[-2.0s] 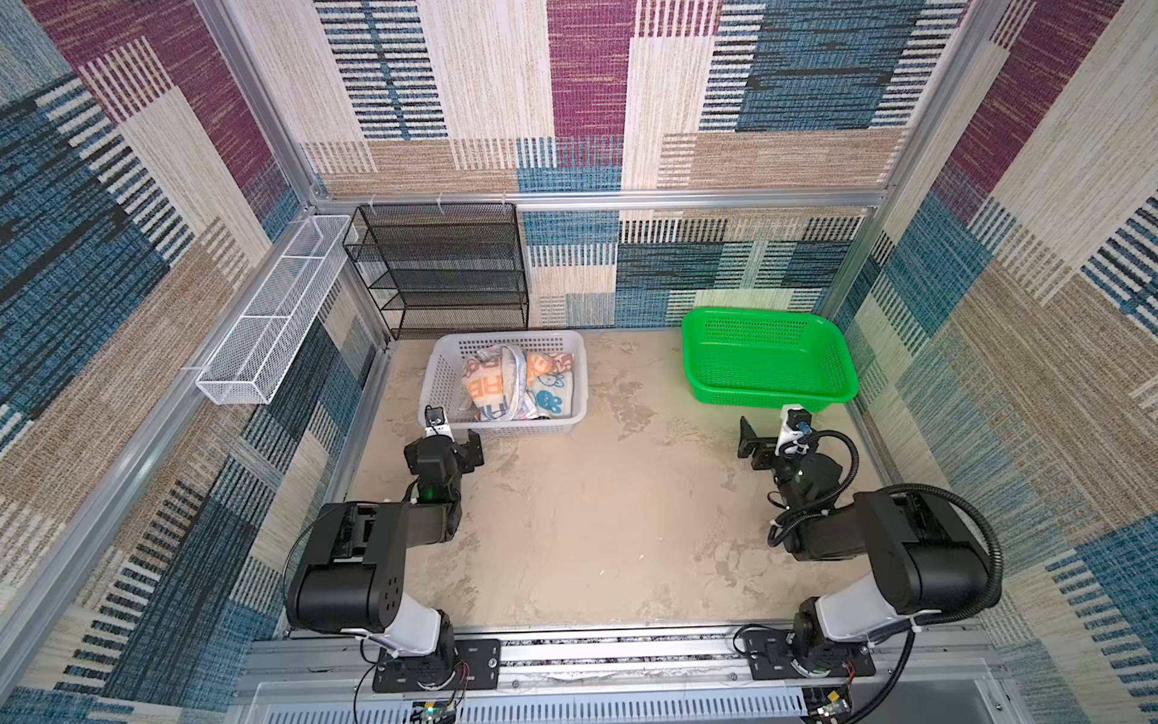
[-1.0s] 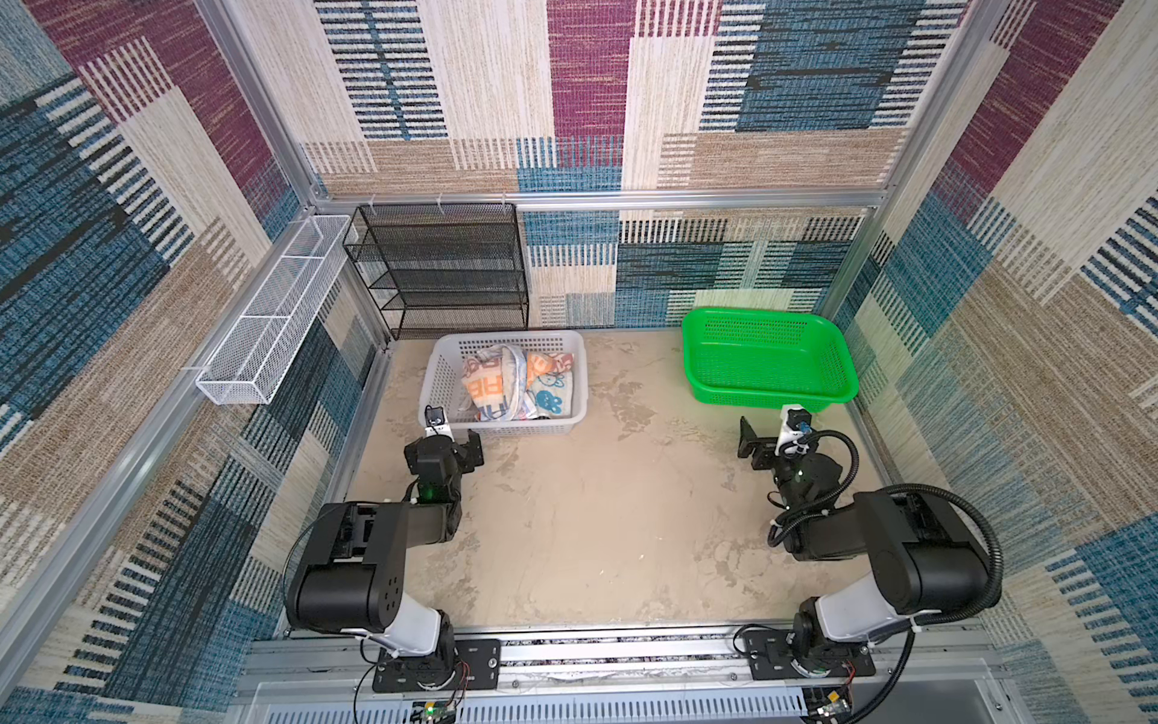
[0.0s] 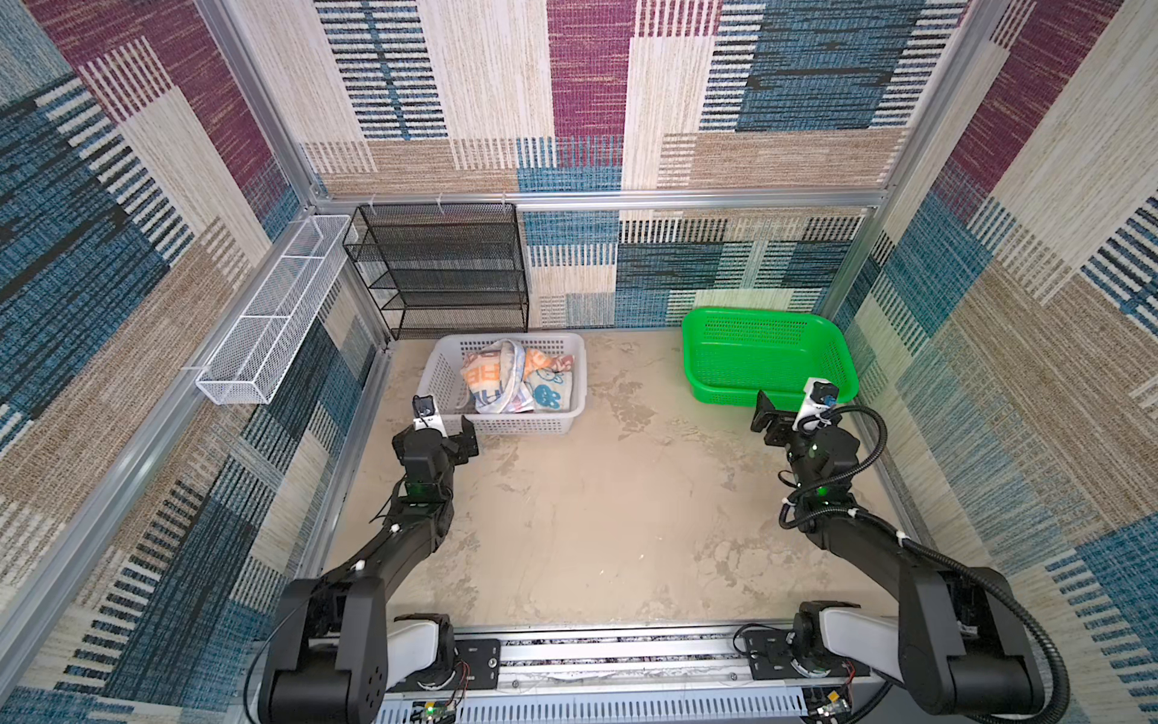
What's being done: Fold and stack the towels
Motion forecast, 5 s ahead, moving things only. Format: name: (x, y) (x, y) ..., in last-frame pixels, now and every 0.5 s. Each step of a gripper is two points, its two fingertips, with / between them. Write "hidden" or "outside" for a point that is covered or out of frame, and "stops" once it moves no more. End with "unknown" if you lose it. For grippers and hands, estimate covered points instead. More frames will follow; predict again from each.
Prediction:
towel with RABBIT lettering: (510, 373) (510, 380) (511, 380) (521, 379) (557, 367) (586, 382) (608, 420) (631, 458) (639, 471) stops
white towel with blue bunnies: (528, 389) (528, 396) (528, 396) (528, 397) (527, 398) (523, 397) (517, 394) (511, 392) (483, 394) stops
white plastic basket: (505, 382) (505, 384) (503, 384) (503, 384) (503, 384) (501, 383) (497, 383) (493, 382) (465, 385) (454, 386) (454, 386)
robot's left gripper: (414, 427)/(462, 418) (436, 405)/(484, 397) (497, 385)/(525, 383) (517, 380)/(519, 380) (548, 340)/(550, 340) (640, 338)/(642, 338) (650, 406)/(652, 406) (590, 403)/(624, 404) (560, 402)/(593, 400) (593, 426)/(627, 439) (618, 482)/(644, 508)
robot's right gripper: (761, 392)/(809, 398) (731, 382)/(776, 386) (711, 386)/(753, 390) (709, 389)/(749, 392) (705, 389)/(745, 392) (711, 375)/(751, 381) (731, 383)/(775, 392) (720, 392)/(763, 397) (699, 400)/(741, 398) (696, 404)/(738, 404) (697, 408)/(740, 409)

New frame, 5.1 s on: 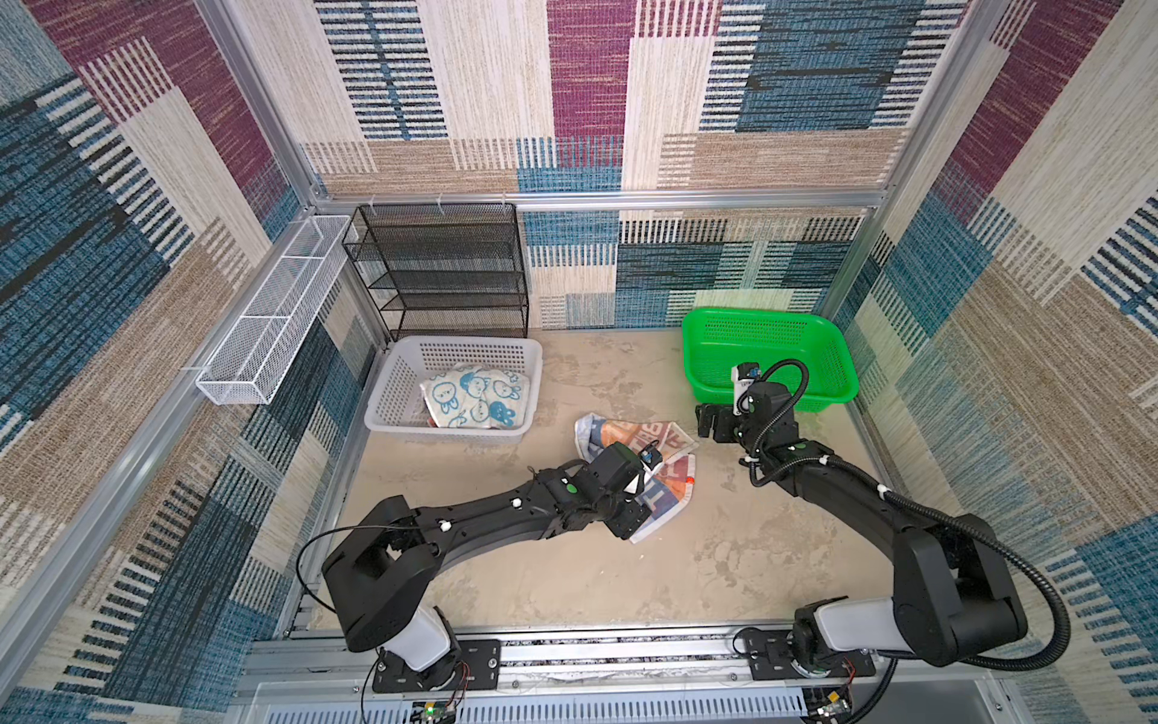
towel with RABBIT lettering: (639, 471) (638, 468) (636, 467) (633, 463) (624, 453) (618, 449) (615, 446) (614, 440) (619, 417) (633, 386) (639, 378)
robot's left gripper: (622, 490)/(646, 516) (625, 519)/(643, 543) (634, 527)/(643, 539) (627, 509)/(628, 511) (601, 436)/(604, 437) (588, 425)/(590, 426) (573, 419)/(576, 421) (569, 420)/(572, 421) (579, 390)/(581, 391) (578, 356)/(581, 357) (577, 333)/(580, 334)
robot's right gripper: (697, 409)/(741, 409) (698, 411)/(741, 412) (696, 408)/(739, 409) (690, 412)/(731, 407) (662, 430)/(691, 411) (644, 442)/(664, 427) (649, 459)/(664, 451) (658, 454)/(659, 453) (675, 399)/(676, 399) (688, 344)/(690, 343) (717, 313)/(719, 312)

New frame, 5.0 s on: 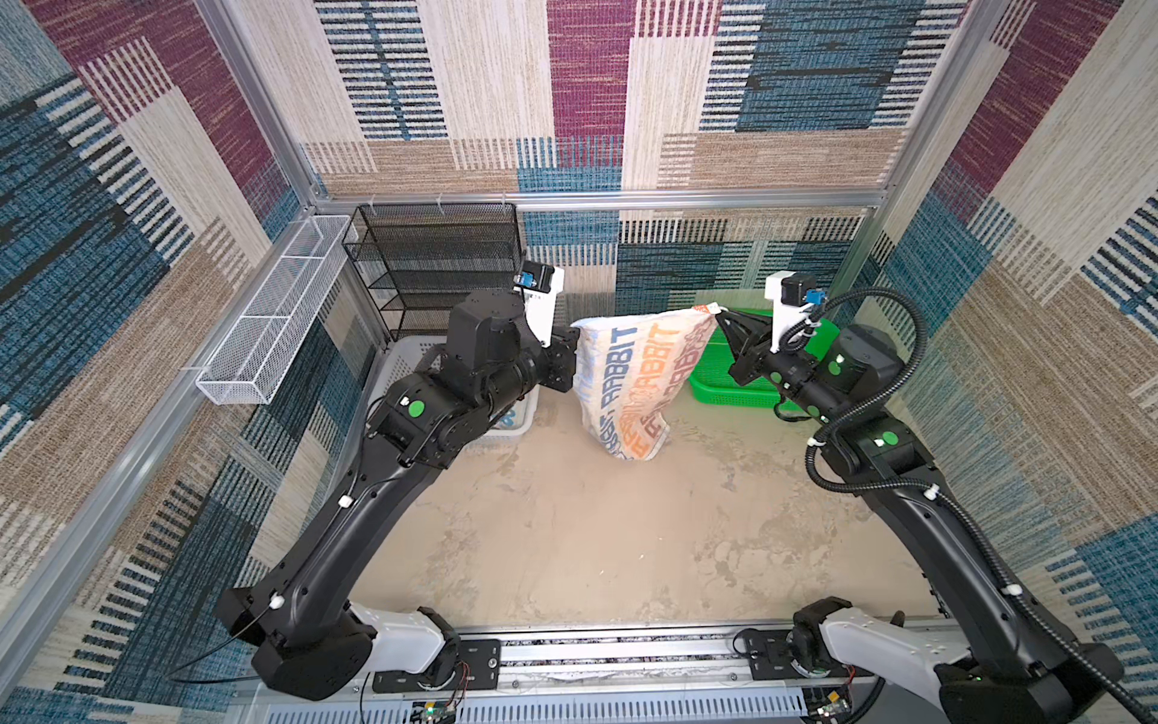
towel with RABBIT lettering: (639, 378) (640, 402) (633, 431) (629, 415) (636, 409) (638, 425) (622, 438) (623, 460) (625, 469) stops
robot's left gripper: (577, 333)/(580, 334) (572, 356)/(575, 358) (558, 365)/(562, 366) (558, 358)/(561, 359) (551, 363)/(555, 364) (562, 355)/(565, 356) (560, 366)/(562, 367) (568, 412)/(571, 412) (575, 458)/(577, 458) (576, 492)/(579, 492) (579, 505)/(582, 506)
robot's right gripper: (717, 313)/(719, 312) (741, 324)/(743, 323) (720, 326)/(721, 325) (721, 327)/(722, 325) (734, 333)/(736, 331) (723, 317)/(725, 316) (688, 346)/(690, 346) (685, 403)/(687, 402) (691, 445)/(693, 445) (691, 480)/(693, 480) (691, 502)/(696, 502)

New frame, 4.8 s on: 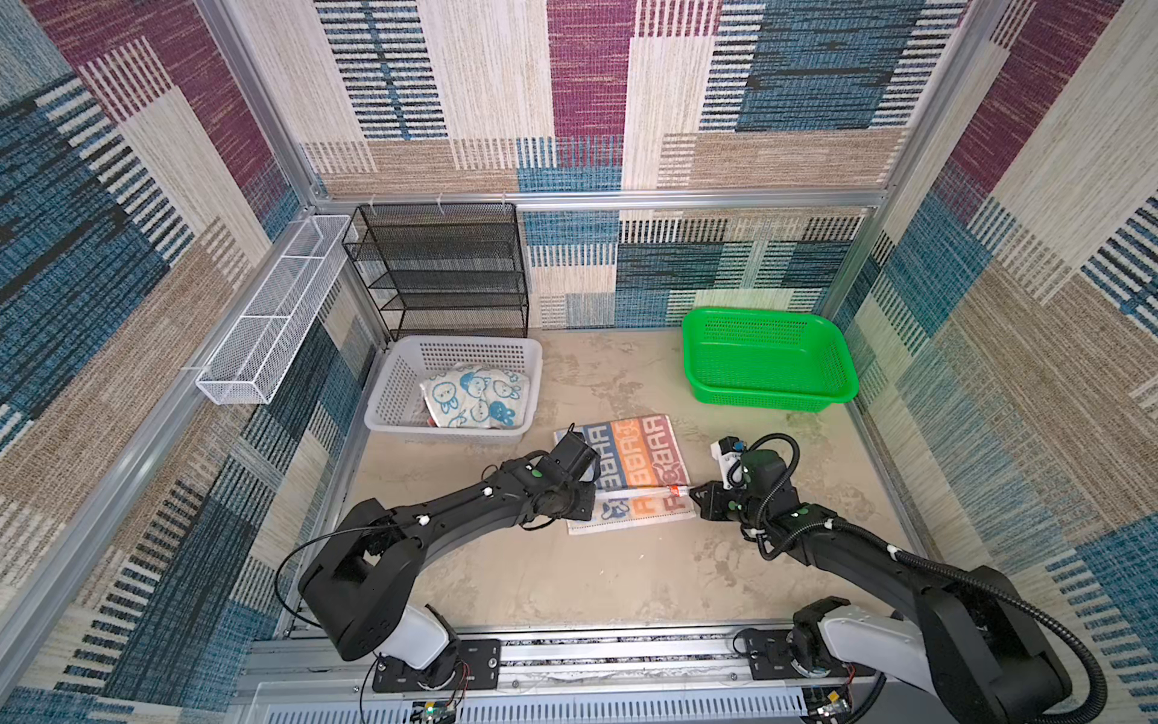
robot's left gripper: (579, 503)/(582, 503) (572, 503)/(584, 505) (555, 494)/(577, 497) (533, 462)/(570, 460) (545, 439)/(578, 436) (544, 432)/(570, 430) (558, 438)/(564, 437) (565, 446)/(566, 445) (568, 451)/(570, 451) (568, 451)/(570, 451) (564, 421)/(565, 421)
robot's right gripper: (691, 493)/(693, 493) (686, 495)/(708, 497) (684, 463)/(711, 466) (671, 434)/(700, 436) (662, 424)/(686, 425) (657, 415)/(680, 416) (656, 411)/(679, 411) (654, 409)/(671, 409) (659, 421)/(674, 421) (660, 420)/(662, 420) (658, 397)/(659, 397)

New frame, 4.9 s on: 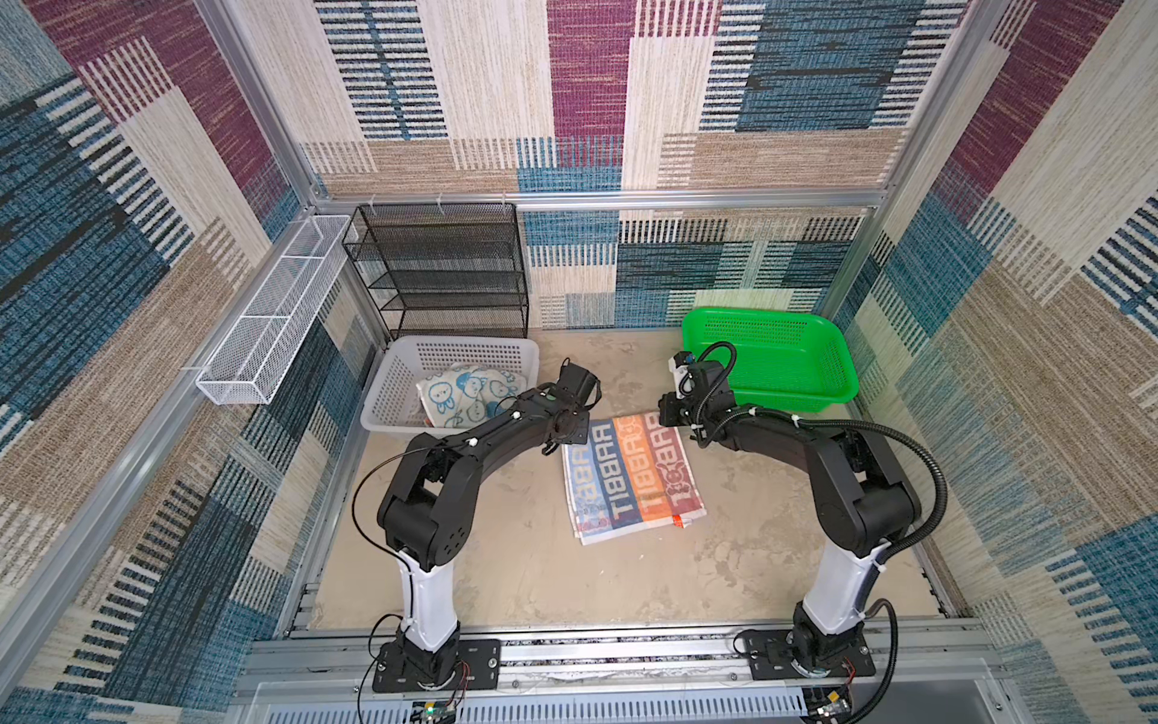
towel with RABBIT lettering: (631, 476) (615, 456) (622, 466) (629, 476) (631, 480) (631, 481) (629, 478) (623, 463) (655, 394) (697, 347) (729, 357)
robot's left gripper: (566, 430)/(567, 430) (555, 418)/(557, 419) (574, 458)/(576, 459) (566, 486)/(580, 490) (566, 467)/(590, 472) (574, 494)/(597, 497) (569, 498)/(592, 502) (570, 492)/(597, 496) (553, 473)/(587, 475) (542, 473)/(576, 475) (535, 475)/(569, 477)
robot's right gripper: (659, 404)/(661, 404) (660, 393)/(661, 393) (675, 438)/(676, 438) (677, 474)/(683, 474) (669, 455)/(693, 455) (667, 464)/(693, 465) (664, 471)/(679, 472) (651, 450)/(653, 450) (658, 369)/(660, 369) (727, 326)/(730, 326) (764, 359)/(767, 359)

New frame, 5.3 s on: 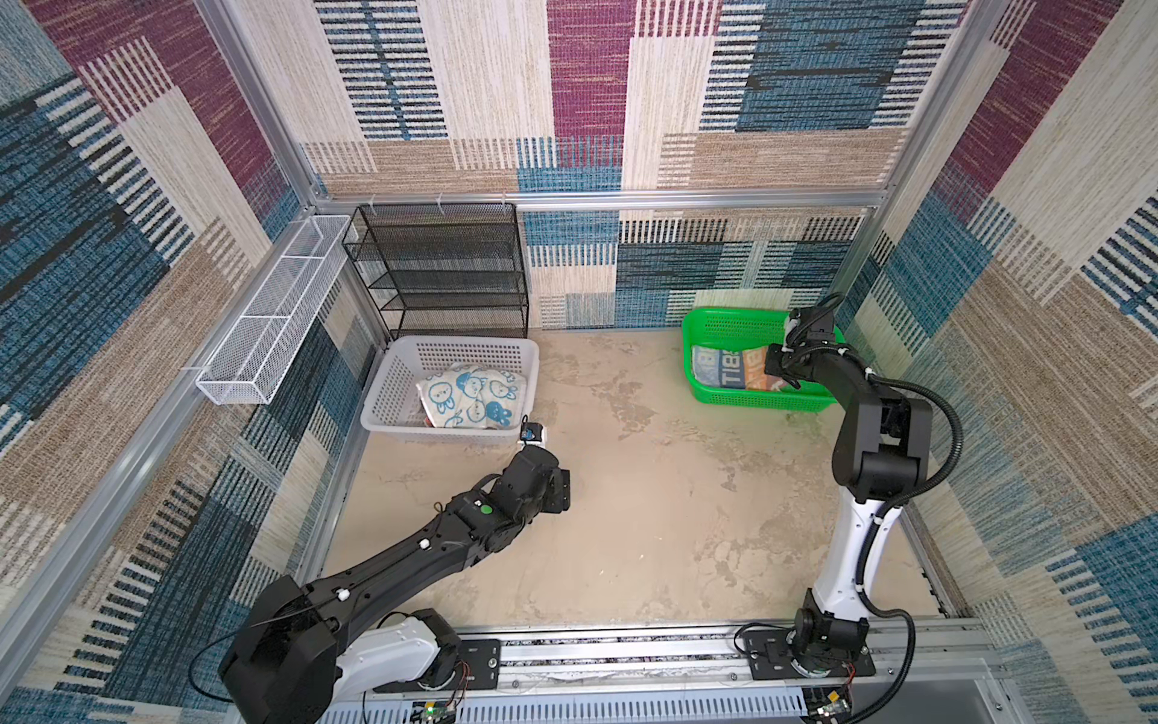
white towel with blue bunnies: (472, 396) (472, 396) (472, 396) (472, 397) (472, 398) (472, 398) (475, 397) (500, 385) (558, 395) (611, 446) (613, 469)
robot's left gripper: (533, 475)/(567, 476) (527, 469)/(563, 470) (504, 450)/(543, 447) (481, 437)/(525, 430) (441, 416)/(484, 400) (439, 414)/(460, 404) (449, 394)/(451, 394) (479, 344)/(480, 343) (558, 326)/(560, 326) (621, 419)/(623, 419) (563, 430)/(595, 431)
robot's right gripper: (773, 363)/(777, 364) (766, 343)/(808, 351) (723, 359)/(765, 362) (693, 384)/(734, 384) (693, 398)/(733, 399) stops

